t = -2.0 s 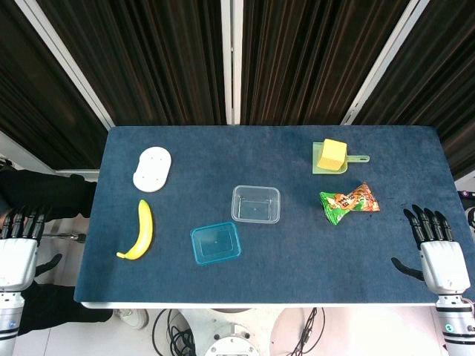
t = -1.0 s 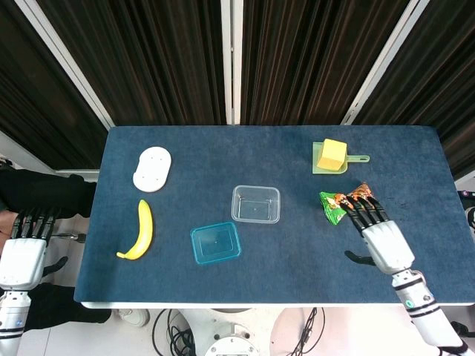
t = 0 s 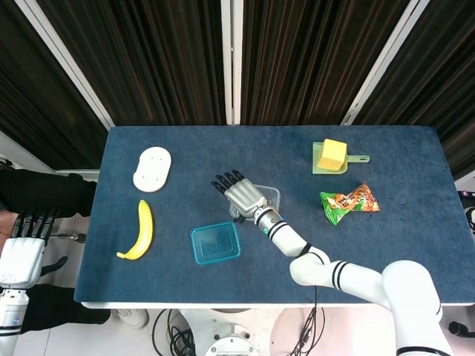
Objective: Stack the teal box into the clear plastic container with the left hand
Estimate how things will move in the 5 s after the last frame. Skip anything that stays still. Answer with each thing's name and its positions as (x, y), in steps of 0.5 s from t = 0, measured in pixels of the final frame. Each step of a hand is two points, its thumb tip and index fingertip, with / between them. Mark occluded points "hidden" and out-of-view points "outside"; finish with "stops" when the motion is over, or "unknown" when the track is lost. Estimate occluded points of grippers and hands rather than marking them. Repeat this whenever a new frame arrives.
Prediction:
teal plastic box: (215, 243) (215, 243) (215, 243) (215, 243) (215, 242) (213, 234) (212, 233) (212, 233) (213, 233) (216, 226) (234, 207)
left robot hand: (67, 257)/(56, 208) (82, 250)/(79, 202) (155, 256)/(174, 215) (200, 261)/(228, 225) (206, 261)/(234, 227) (196, 250)/(219, 211) (197, 251)/(219, 212) (198, 252)/(219, 213) (199, 251)/(220, 214) (199, 243)/(222, 206) (216, 220)/(243, 186)
right robot hand: (235, 220)/(212, 182) (231, 214)/(208, 177) (314, 219)/(307, 171) (360, 230)/(364, 178) (369, 237)/(376, 186) (370, 241)/(378, 191) (372, 244)/(381, 194) (374, 245)/(385, 195) (376, 246)/(387, 196) (377, 246)/(389, 195) (382, 246)/(396, 195)

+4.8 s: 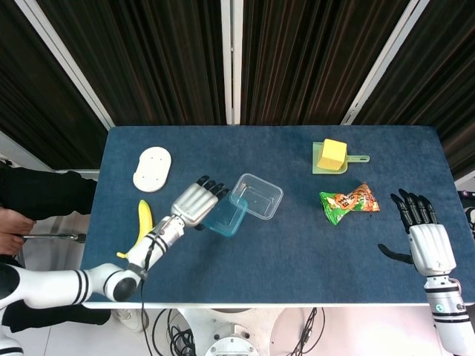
teal plastic box: (221, 212) (254, 200) (258, 197) (260, 197) (262, 197) (262, 197) (264, 197) (264, 197) (264, 196) stops
left robot hand: (203, 228)/(229, 191) (235, 209)/(265, 178) (240, 210)/(267, 178) (243, 210)/(270, 178) (246, 210)/(271, 177) (246, 210)/(271, 177) (247, 211)/(273, 178) (245, 212)/(272, 176) (241, 217)/(267, 183) (239, 220)/(264, 187) (239, 220)/(265, 186)
right robot hand: (379, 245)/(391, 194) (387, 248)/(403, 197) (389, 247)/(405, 196) (389, 248)/(405, 197) (391, 249)/(407, 198) (392, 249)/(410, 199) stops

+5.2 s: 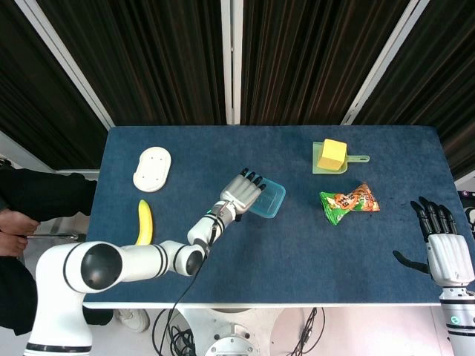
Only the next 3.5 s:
left robot hand: (240, 220)/(266, 185) (222, 229)/(247, 196) (221, 232)/(244, 199) (231, 234)/(257, 202) (245, 240)/(273, 212) (246, 240)/(274, 214) (239, 234)/(264, 205) (214, 208)/(229, 168)

